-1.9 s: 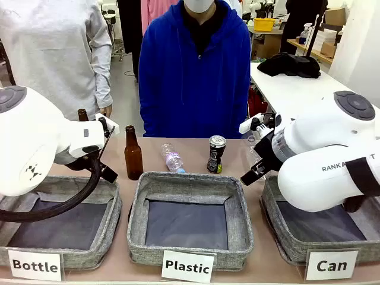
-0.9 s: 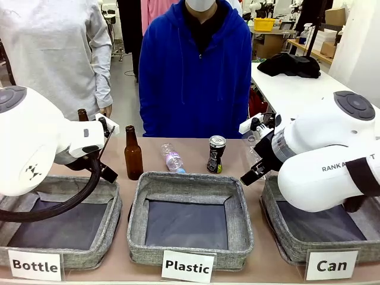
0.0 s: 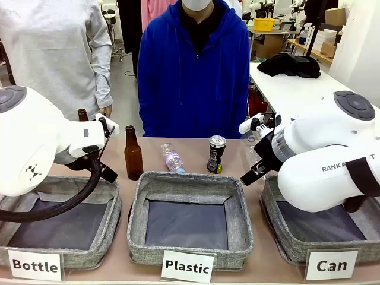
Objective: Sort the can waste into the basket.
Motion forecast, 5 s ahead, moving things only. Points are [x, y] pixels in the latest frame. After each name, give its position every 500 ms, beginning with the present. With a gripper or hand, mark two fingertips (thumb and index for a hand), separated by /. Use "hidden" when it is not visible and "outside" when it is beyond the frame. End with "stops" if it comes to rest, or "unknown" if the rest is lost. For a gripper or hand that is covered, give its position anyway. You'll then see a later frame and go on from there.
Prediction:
brown glass bottle: [134, 156] [134, 156] [134, 156] [134, 156] [134, 156] [134, 156] [134, 156] [134, 156] [134, 156] [134, 156] [107, 142]
hand on the left: outside outside outside outside outside outside outside outside [145, 150]/[122, 151] [144, 163]/[124, 163] [119, 149]/[96, 152]
robot's left gripper: [114, 182]/[93, 168] [117, 182]/[95, 170] [102, 148]/[85, 145] outside outside outside outside stops
robot's right gripper: [262, 166]/[243, 181] [260, 160]/[240, 173] [287, 139]/[264, 137] outside outside outside outside outside [326, 138]/[309, 142] [292, 142]/[278, 151] [288, 136]/[275, 145]

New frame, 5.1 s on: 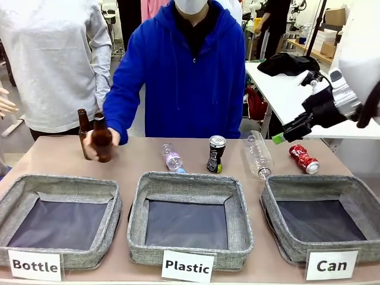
brown glass bottle: [102, 139] [77, 195] [82, 202] [88, 208] [93, 215] stops
crushed black can: [216, 154] [216, 154] [216, 154] [216, 154] [216, 154] [216, 154] [216, 154] [216, 154] [216, 155] [235, 147] [258, 136]
hand on the left: [114, 147]/[90, 150] [94, 191]/[63, 198] outside outside outside outside outside outside [135, 122]/[129, 126] [122, 126]/[111, 129] [105, 131]/[90, 132]
robot's right gripper: [285, 131]/[274, 141] [254, 140]/[255, 153] [234, 140]/[237, 153] [229, 144]/[233, 157] [221, 146]/[226, 159] [214, 147]/[218, 159] [213, 147]/[217, 159] [211, 147]/[216, 158] [208, 151]/[212, 158] [208, 151]/[211, 156] [216, 129]/[218, 133]

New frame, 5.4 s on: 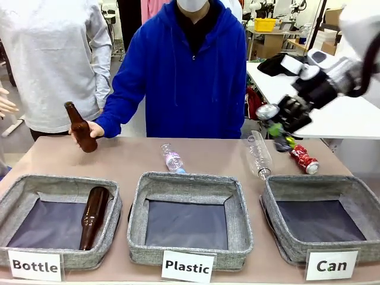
brown glass bottle: [82, 130] [79, 158] [76, 186] [72, 214] stops
crushed black can: [276, 128] [300, 149] [324, 169] [349, 189] [336, 203] [324, 216] [314, 227] stops
hand on the left: [91, 135]/[72, 135] [87, 158]/[68, 161] [82, 180]/[63, 187] [78, 202]/[58, 213] outside outside outside outside outside outside outside
hand on the right: outside outside outside outside outside outside outside outside [224, 135]/[232, 139] [245, 142]/[264, 147] [244, 147]/[269, 152]
robot's right gripper: [258, 125]/[261, 131] [320, 169]/[327, 177] [337, 188]/[345, 195] [336, 191]/[349, 201] [336, 192]/[353, 204] [323, 180]/[334, 191] [324, 168]/[320, 160] [349, 150]/[346, 128] [349, 148]/[346, 124] stops

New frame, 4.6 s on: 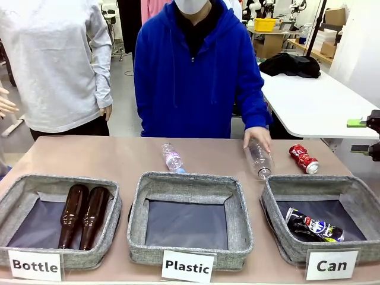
large clear plastic bottle: [258, 155] [258, 154] [243, 138] [199, 175] [190, 204] [187, 216] stops
hand on the right: [245, 148]/[268, 152] [243, 147]/[269, 153] [236, 127]/[261, 147] [201, 171]/[212, 179] [193, 160]/[202, 166] [198, 136]/[203, 141] outside outside outside outside outside
robot's right gripper: [350, 148]/[347, 124] [350, 148]/[347, 124] [350, 149]/[338, 126] [366, 150]/[348, 128] outside outside/[374, 142] [356, 145]/[326, 138] [327, 149]/[300, 146] [319, 158]/[294, 158] [316, 161]/[292, 161] [312, 163]/[295, 163]

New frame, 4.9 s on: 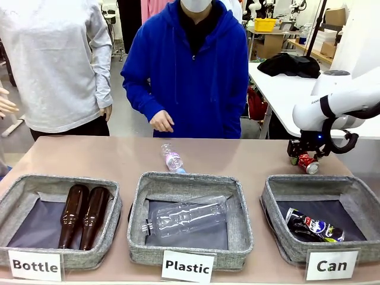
small plastic bottle with blue cap: [173, 159] [173, 159] [173, 154] [174, 160] [177, 184] [175, 200] [173, 206] stops
large clear plastic bottle: [187, 216] [187, 216] [187, 216] [187, 216] [187, 216] [187, 220] [186, 224] stops
crushed red can: [303, 159] [305, 159] [310, 151] [320, 150] [336, 165] [348, 173] [353, 176] [347, 194] [337, 215] stops
hand on the left: [173, 124]/[172, 132] [180, 151]/[175, 156] [180, 147]/[173, 152] [179, 150]/[170, 158] [179, 173]/[170, 189] [170, 147]/[166, 159] outside outside outside outside outside
robot's right gripper: [306, 164]/[300, 164] [305, 164]/[301, 164] [309, 163]/[299, 163] [314, 148]/[311, 148] [319, 173]/[319, 173] [342, 195]/[342, 195] [347, 191]/[350, 197] [346, 188]/[351, 199] [344, 184]/[350, 200] [332, 168]/[326, 156] [328, 137]/[332, 102]

